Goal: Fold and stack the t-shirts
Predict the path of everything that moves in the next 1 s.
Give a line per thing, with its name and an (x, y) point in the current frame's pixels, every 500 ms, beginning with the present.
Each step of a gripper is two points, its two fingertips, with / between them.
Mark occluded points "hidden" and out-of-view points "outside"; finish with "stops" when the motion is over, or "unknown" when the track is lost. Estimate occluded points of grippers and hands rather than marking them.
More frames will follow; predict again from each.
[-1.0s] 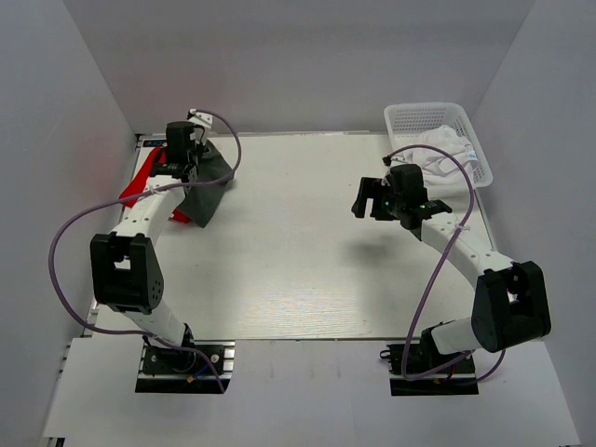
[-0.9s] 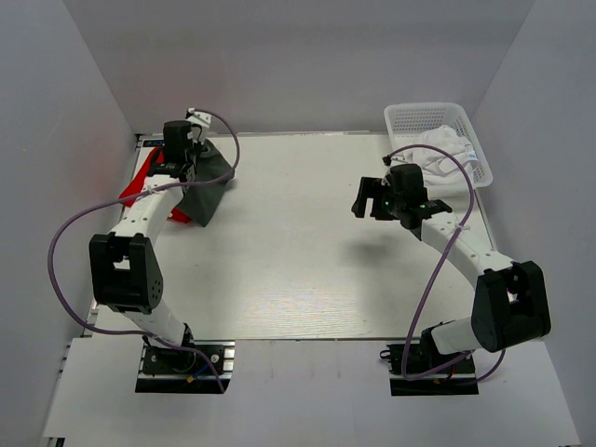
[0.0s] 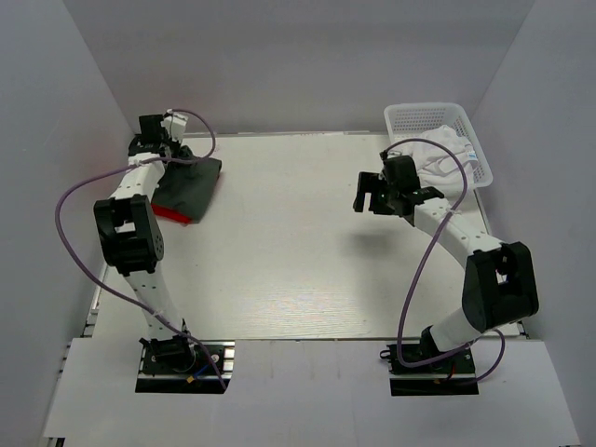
robot's left gripper: (164, 163)/(164, 163) (125, 161)/(154, 164) (141, 163)/(170, 164)

